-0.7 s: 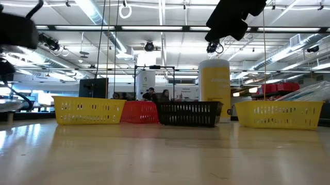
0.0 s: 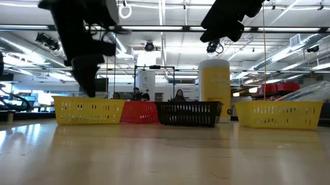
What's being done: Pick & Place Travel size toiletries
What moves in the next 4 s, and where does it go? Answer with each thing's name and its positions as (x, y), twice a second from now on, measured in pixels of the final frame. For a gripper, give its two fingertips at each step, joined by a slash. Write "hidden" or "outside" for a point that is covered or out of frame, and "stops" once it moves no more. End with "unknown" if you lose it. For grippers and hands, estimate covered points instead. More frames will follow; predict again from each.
robot's left gripper: (92, 95)/(94, 96) (93, 110)/(94, 112) (91, 108)/(94, 111) (105, 56)/(105, 54) (95, 44)/(90, 40) (87, 37)/(80, 31) (83, 38)/(75, 33) (84, 42)/(76, 38) (84, 43)/(77, 37)
robot's right gripper: (202, 28)/(201, 40) (203, 30)/(202, 41) (201, 31)/(201, 41) outside outside/(242, 5) (274, 6)/(267, 11) (281, 21)/(275, 25) (283, 39)/(276, 42) (283, 38)/(276, 41)

